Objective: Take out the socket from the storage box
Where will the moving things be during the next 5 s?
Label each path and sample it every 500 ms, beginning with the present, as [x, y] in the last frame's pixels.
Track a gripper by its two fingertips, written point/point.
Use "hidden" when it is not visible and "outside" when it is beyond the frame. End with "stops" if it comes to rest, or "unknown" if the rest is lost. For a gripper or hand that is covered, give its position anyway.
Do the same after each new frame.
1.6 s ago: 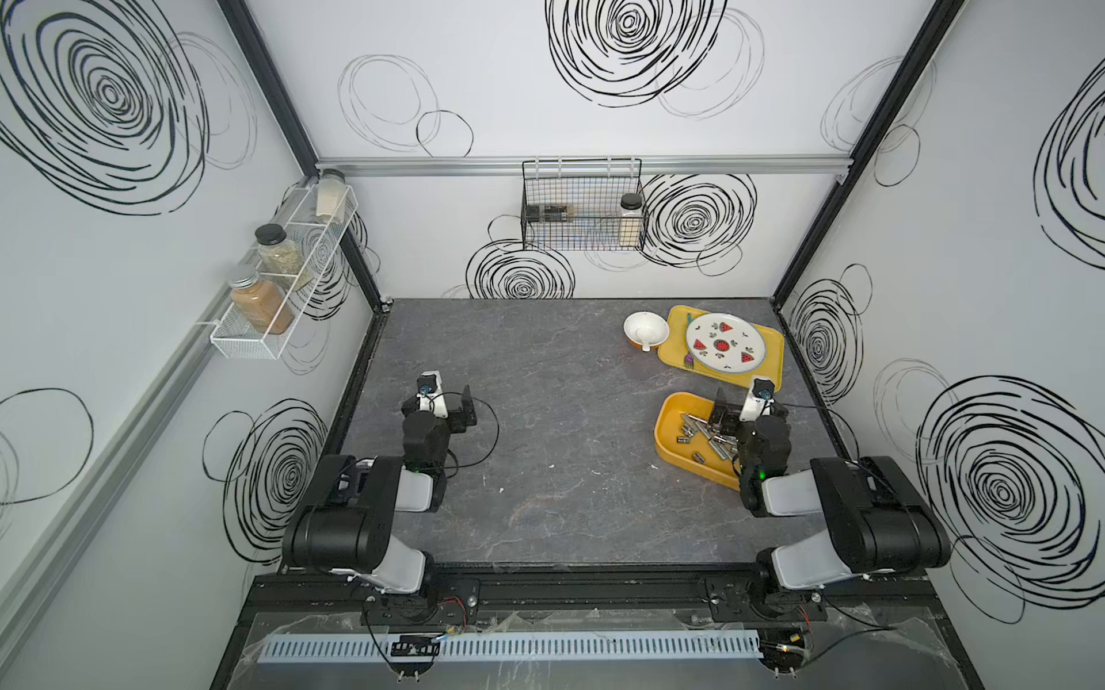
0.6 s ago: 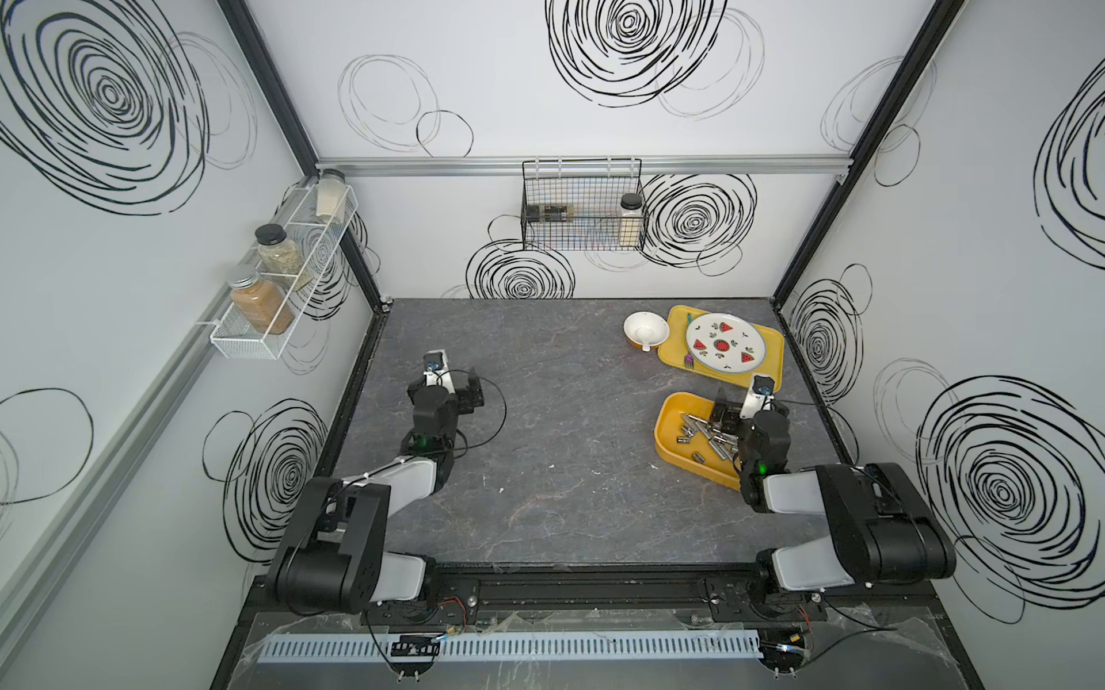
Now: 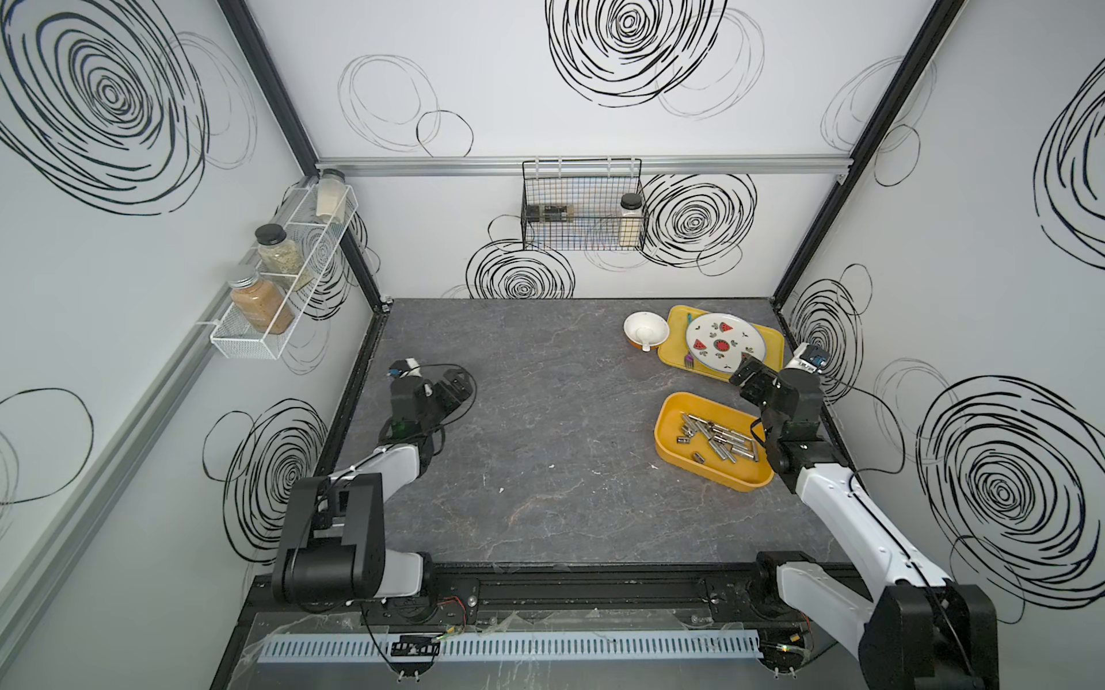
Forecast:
yellow storage box: [713, 440] [713, 440] [711, 440] [679, 435] [627, 422] [592, 403] stops
short metal socket: [710, 442] [710, 442] [709, 442] [678, 438] [625, 424] [590, 403] stops
long metal socket: [689, 433] [689, 433] [687, 433] [656, 431] [605, 422] [572, 406] stops
long metal socket: [734, 447] [734, 447] [733, 447] [702, 441] [649, 424] [614, 401] stops
long metal socket: [694, 421] [694, 421] [693, 421] [663, 418] [609, 408] [568, 392] stops
long metal socket: [735, 438] [735, 438] [735, 438] [704, 432] [650, 415] [614, 391] [610, 388] [610, 388] [610, 388] hidden hidden
robot's left gripper: [439, 394]/[467, 372] [590, 368]/[624, 372] [647, 407]/[672, 418] [641, 412]/[647, 414] [552, 415]/[556, 415] [535, 400]/[538, 400] [525, 398]/[546, 395] [490, 402]/[531, 392] [468, 410]/[510, 396] stops
robot's right gripper: [746, 357]/[785, 380] [745, 365]/[782, 391] [746, 370]/[783, 396] [744, 372]/[780, 398] [722, 382]/[748, 397] [661, 360]/[682, 365] [608, 364]/[626, 363] [577, 372]/[593, 370] [577, 383]/[592, 380] [577, 388]/[587, 386] [579, 388]/[585, 387]

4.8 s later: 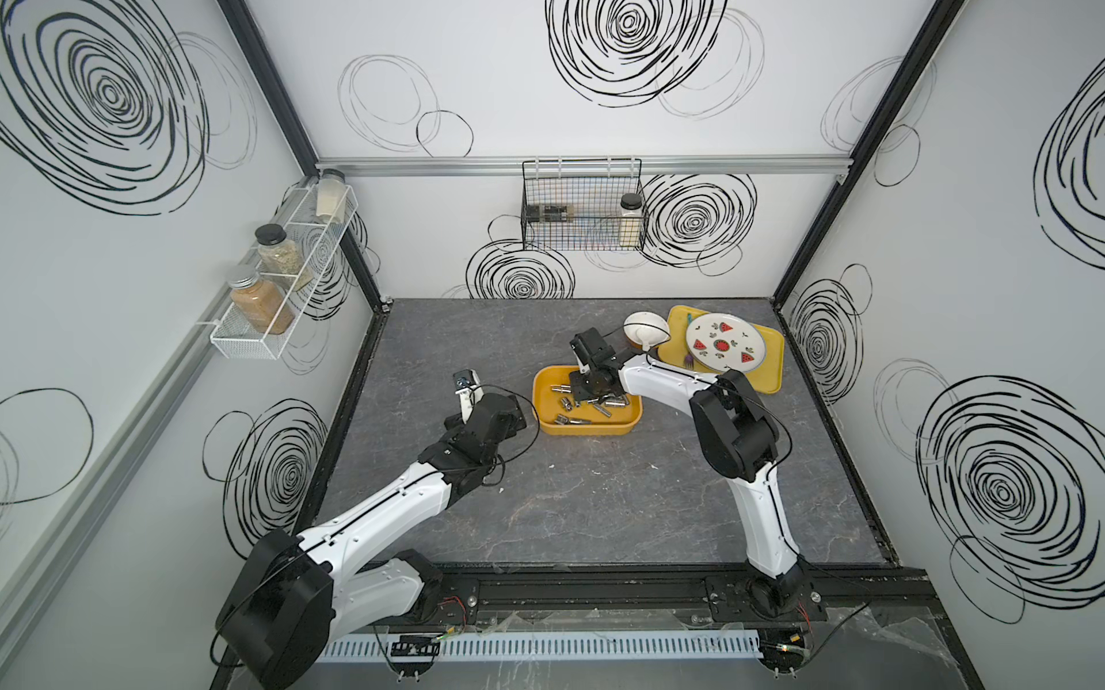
short metal socket: [585, 400] hidden hidden hidden hidden hidden hidden [666, 405] [666, 405] [666, 405] hidden
robot's left gripper: [468, 413]/[511, 399] [468, 413]/[510, 398] [469, 413]/[511, 399] [469, 412]/[512, 398] [470, 411]/[513, 396] [470, 411]/[513, 396] [470, 411]/[513, 396] [473, 407]/[513, 395] [556, 382]/[587, 381] [556, 399]/[580, 400] [560, 401]/[578, 402]
robot's right gripper: [579, 388]/[586, 387] [581, 385]/[587, 384] [608, 359]/[615, 358] [671, 375]/[678, 376] [676, 391]/[682, 392] [666, 402]/[673, 402] [660, 402]/[673, 404] [665, 384]/[683, 388] stops

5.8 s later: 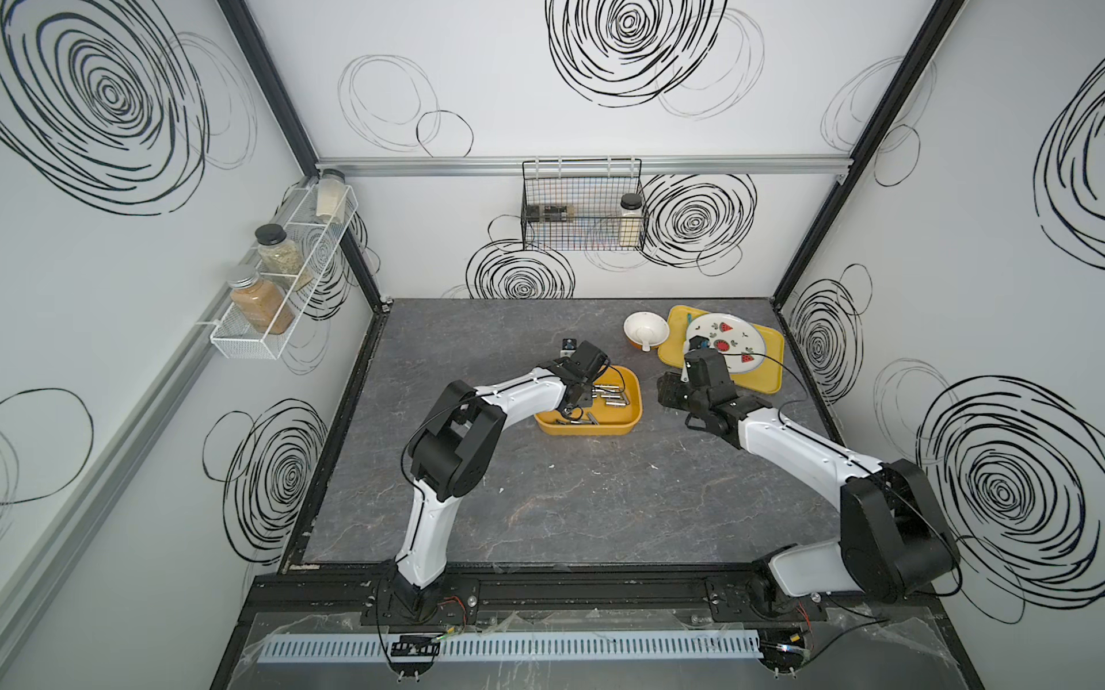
robot's left gripper: [562, 391]/[577, 392] [560, 386]/[575, 386] [563, 391]/[576, 391] [569, 389]/[576, 389] [570, 379]/[577, 380] [566, 378]/[574, 377] [544, 412]/[552, 411] [504, 434]/[512, 433] [507, 435]/[517, 433] [506, 434]/[519, 432] [498, 416]/[516, 411]

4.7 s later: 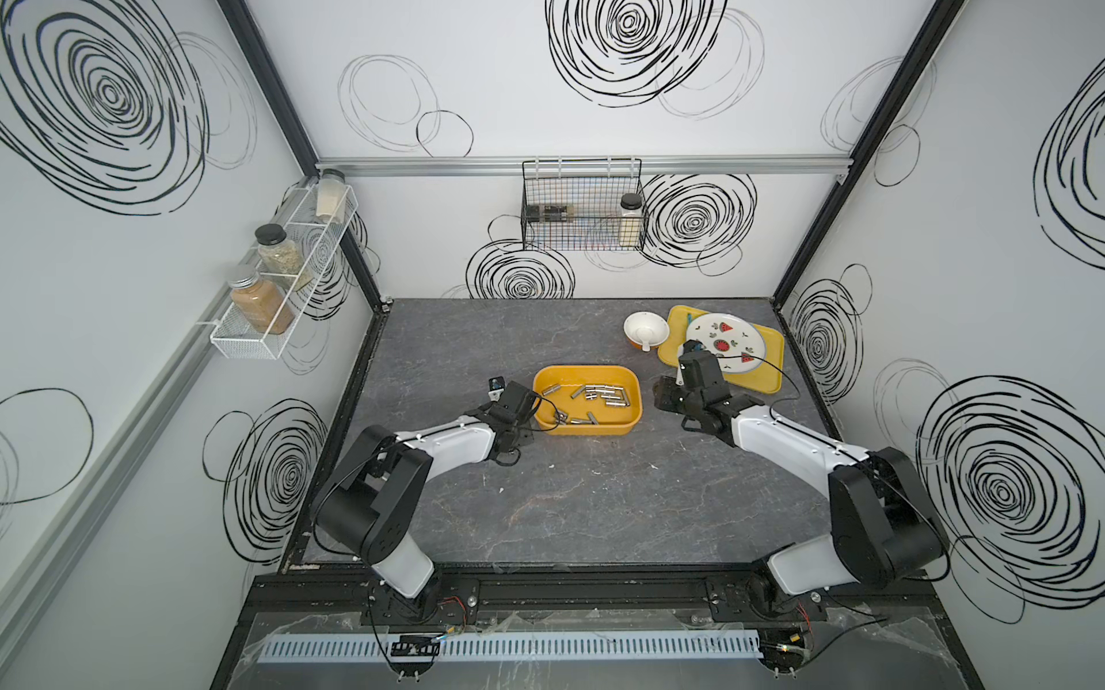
robot's right gripper: [654, 387]/[670, 391] [620, 370]/[635, 368] [600, 390]/[613, 385] [599, 392]/[611, 385] [597, 397]/[606, 392] [597, 395]/[604, 392] [598, 390]/[604, 388] [599, 378]/[606, 377] [671, 368]/[678, 369] [686, 399]/[693, 401] [681, 404]/[688, 406]

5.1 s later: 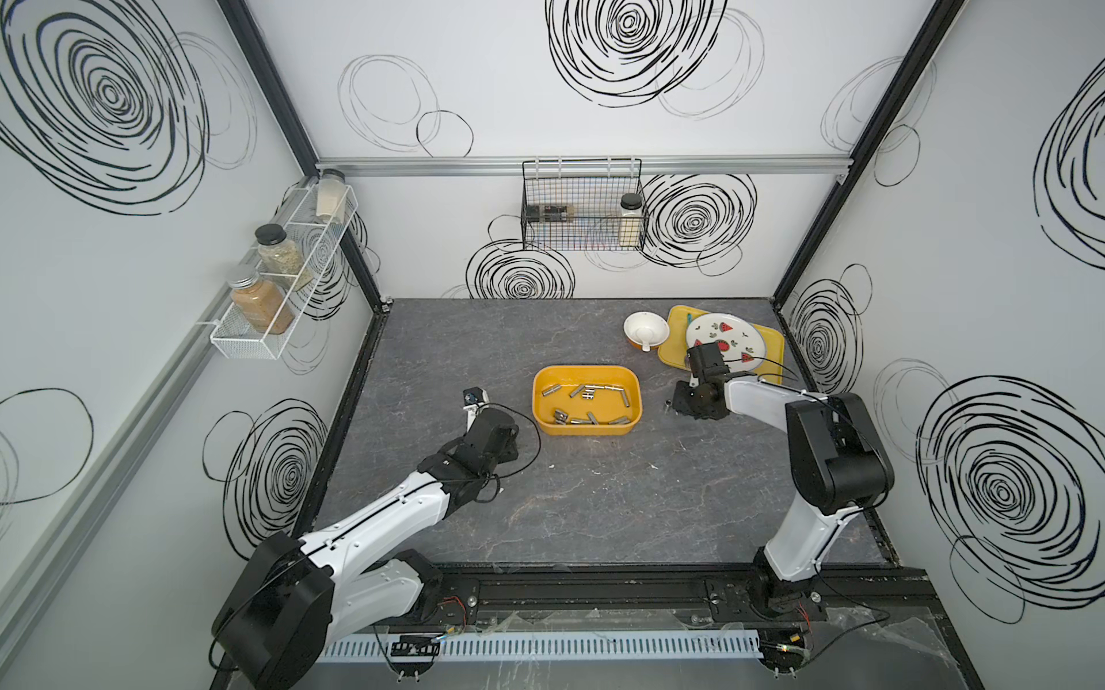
robot's left gripper: [489, 433]/[507, 429] [487, 431]/[506, 426] [494, 425]/[514, 420] [555, 378]/[574, 379] [546, 382]/[564, 384] [552, 390]/[568, 391] [559, 389]/[567, 389] [566, 377]/[574, 378] [531, 395]/[539, 395] [488, 440]/[496, 438] [492, 445]/[500, 443]
robot's right gripper: [680, 404]/[689, 406] [679, 402]/[688, 405] [683, 381]/[694, 385] [675, 381]/[686, 385] [672, 382]/[683, 386] [670, 381]/[681, 384] [669, 382]/[680, 385] [668, 384]/[678, 387] stops

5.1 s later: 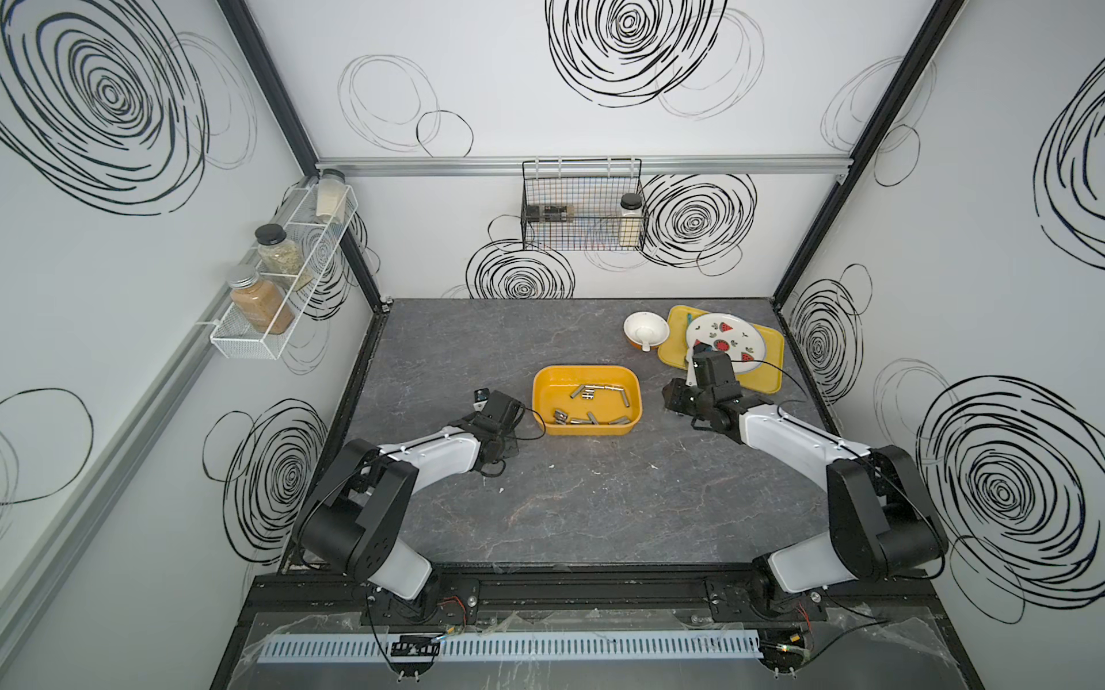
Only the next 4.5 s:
robot's left gripper: [492, 445]/[501, 442] [489, 440]/[505, 436] [484, 422]/[505, 417] [468, 441]/[490, 434] stops
robot's right gripper: [663, 391]/[673, 394] [662, 391]/[673, 394] [648, 383]/[659, 385] [609, 384]/[619, 381] [608, 385]/[618, 381] [606, 389]/[616, 385] [604, 390]/[608, 388] [602, 390]/[607, 390] [600, 376]/[604, 376] [617, 393]/[621, 394]

